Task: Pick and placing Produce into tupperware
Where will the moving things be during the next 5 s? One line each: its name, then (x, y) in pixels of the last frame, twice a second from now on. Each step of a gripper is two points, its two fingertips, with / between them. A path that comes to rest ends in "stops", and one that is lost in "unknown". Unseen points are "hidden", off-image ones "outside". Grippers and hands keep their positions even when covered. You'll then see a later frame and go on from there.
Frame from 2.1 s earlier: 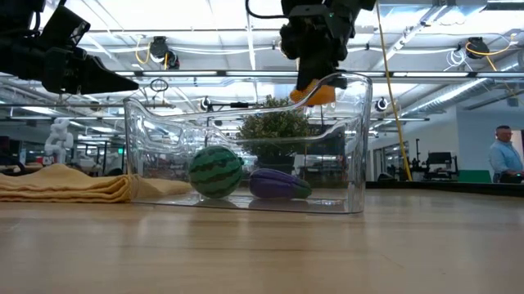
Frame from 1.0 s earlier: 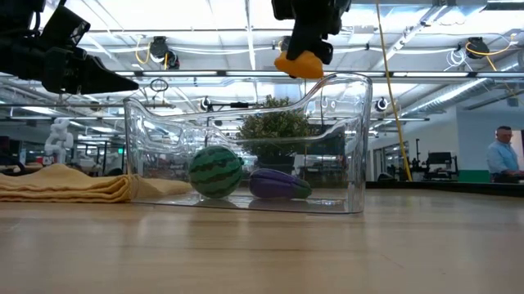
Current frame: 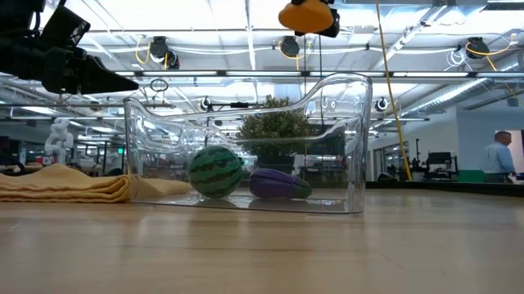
orange toy pumpkin piece: (305, 16) (304, 24) (302, 33) (300, 42) (287, 61) (273, 80) (264, 91) (269, 111) (270, 135) (271, 139) (274, 145)
robot's right gripper: (295, 6)/(298, 32) (295, 3)/(297, 30) (297, 12)/(298, 40) (292, 31)/(293, 55) (270, 50)/(278, 73) (260, 91)/(273, 110) (250, 86)/(262, 107) (255, 111)/(268, 128) (254, 135)/(266, 148) (254, 139)/(267, 152) (262, 146)/(273, 154)

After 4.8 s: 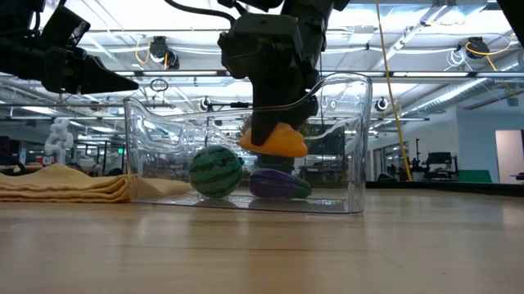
orange toy pumpkin piece: (273, 140) (274, 151) (275, 162) (276, 165) (277, 167) (274, 167) (268, 167) (271, 175) (275, 182) (278, 185) (271, 187)
robot's right gripper: (260, 144)/(271, 153) (261, 147)/(272, 155) (262, 164)/(272, 169) (262, 170)/(271, 174) (265, 172)/(272, 179) (266, 172)/(273, 179) (253, 171)/(263, 179) (263, 187)/(272, 192) (261, 189)/(270, 193) (267, 190)/(275, 195) (250, 192)/(261, 199)

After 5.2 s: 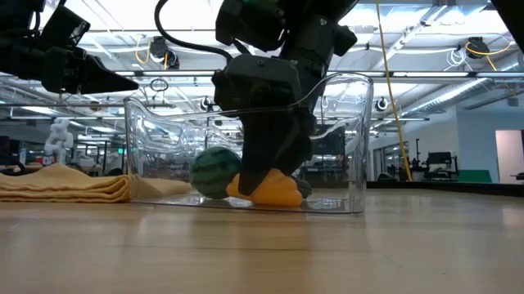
orange toy pumpkin piece: (265, 188) (265, 188) (262, 190) (277, 188) stops
green striped toy watermelon: (217, 172) (224, 173) (224, 173) (231, 171) (235, 172) (240, 172) (236, 172) stops
purple toy eggplant: (280, 185) (281, 185) (281, 185) (296, 184) stops
clear plastic container: (249, 150) (249, 150) (249, 150) (266, 152) stops
robot's right gripper: (259, 203)/(270, 209) (260, 205)/(271, 211) (259, 205)/(273, 212) (260, 187)/(273, 195) (262, 187)/(275, 194) (260, 184)/(274, 192) (260, 153)/(272, 164) (253, 130)/(255, 132) (257, 132)/(257, 132) (251, 95)/(251, 95) outside/(240, 0)

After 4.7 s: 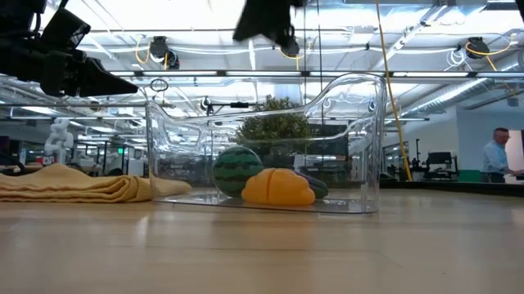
robot's right gripper: (239, 47)/(239, 47) outside outside outside outside outside outside outside outside (401, 4)/(401, 4) (409, 5)/(409, 5)

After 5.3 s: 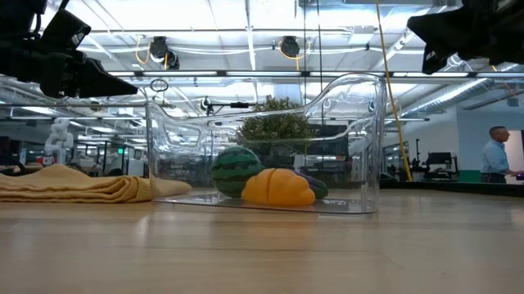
robot's left gripper: (137, 90)/(136, 90) (137, 87)/(137, 87) (140, 70)/(140, 70) (144, 68)/(144, 68) (146, 84)/(146, 84) (147, 82)/(147, 82) (146, 87)/(146, 87) (147, 95)/(147, 95) stops
robot's right gripper: (409, 17)/(409, 17) (411, 25)/(411, 25) (403, 41)/(403, 41) (401, 47)/(401, 47) (400, 53)/(400, 53) stops

